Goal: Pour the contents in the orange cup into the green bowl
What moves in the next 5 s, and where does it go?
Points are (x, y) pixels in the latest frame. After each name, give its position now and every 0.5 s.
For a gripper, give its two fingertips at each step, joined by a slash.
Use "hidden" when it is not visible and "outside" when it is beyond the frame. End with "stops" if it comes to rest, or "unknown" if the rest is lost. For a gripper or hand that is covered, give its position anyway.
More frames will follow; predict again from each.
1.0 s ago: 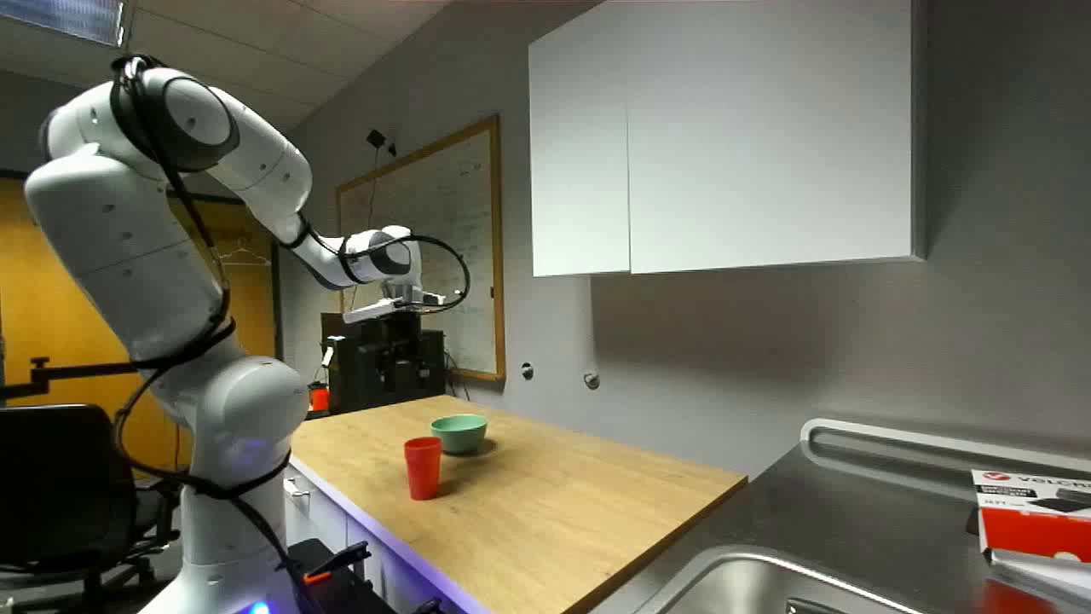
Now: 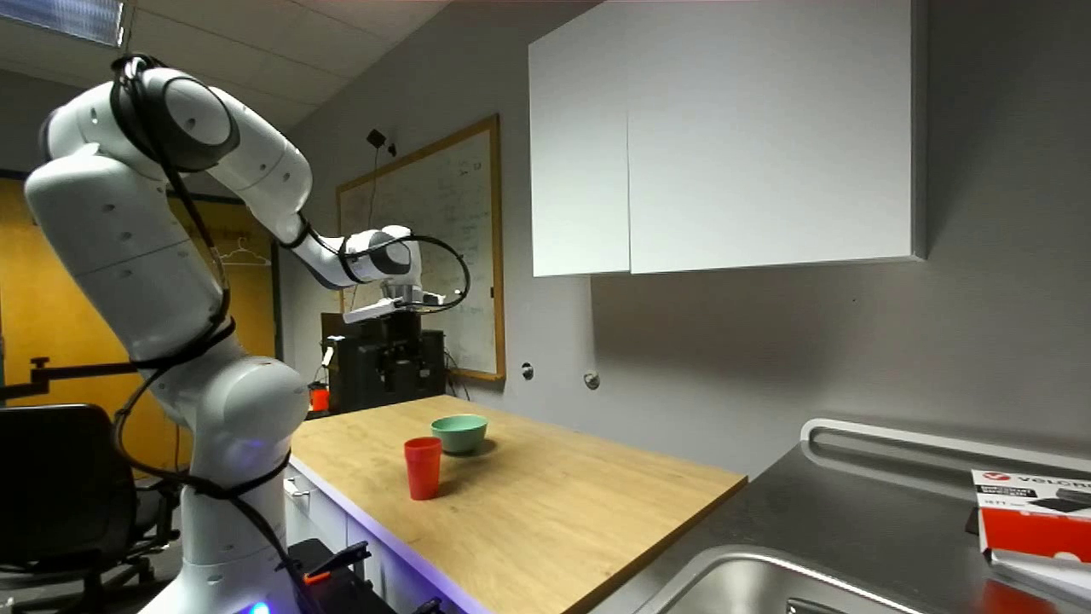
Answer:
orange plastic cup: (423, 467) (423, 467) (423, 467) (423, 467) (423, 467) (423, 469) (423, 471) (426, 469) (434, 449) (447, 415) (461, 399)
gripper: (422, 387)/(392, 392) (424, 396)/(394, 400) (436, 424)/(409, 423) (451, 452)/(427, 440) (450, 460)/(429, 442) (445, 470)/(425, 451) (438, 473)/(429, 465) (435, 470)/(434, 469) (440, 449)/(439, 448) (449, 402)/(449, 402) (466, 388)/(466, 388)

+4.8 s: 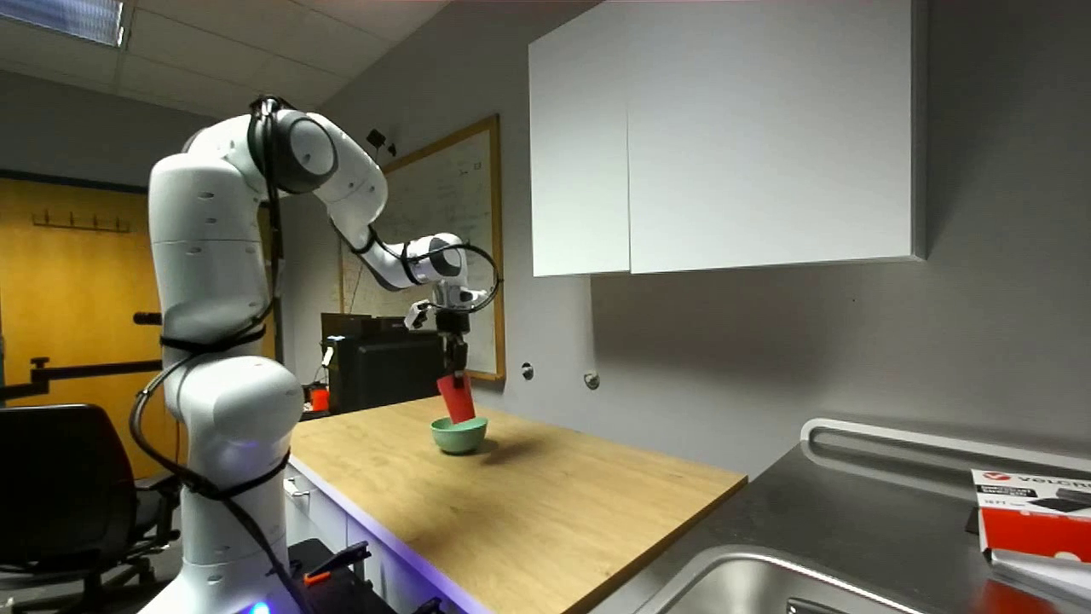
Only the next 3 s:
orange plastic cup: (457, 397) (466, 402) (466, 392) (466, 381) (468, 369) (470, 356) (471, 346)
gripper: (460, 387)/(459, 388) (469, 390)/(469, 391) (444, 379)/(444, 381) (443, 370)/(444, 372) (459, 353)/(460, 355) (461, 341)/(461, 343) (459, 331)/(460, 333)

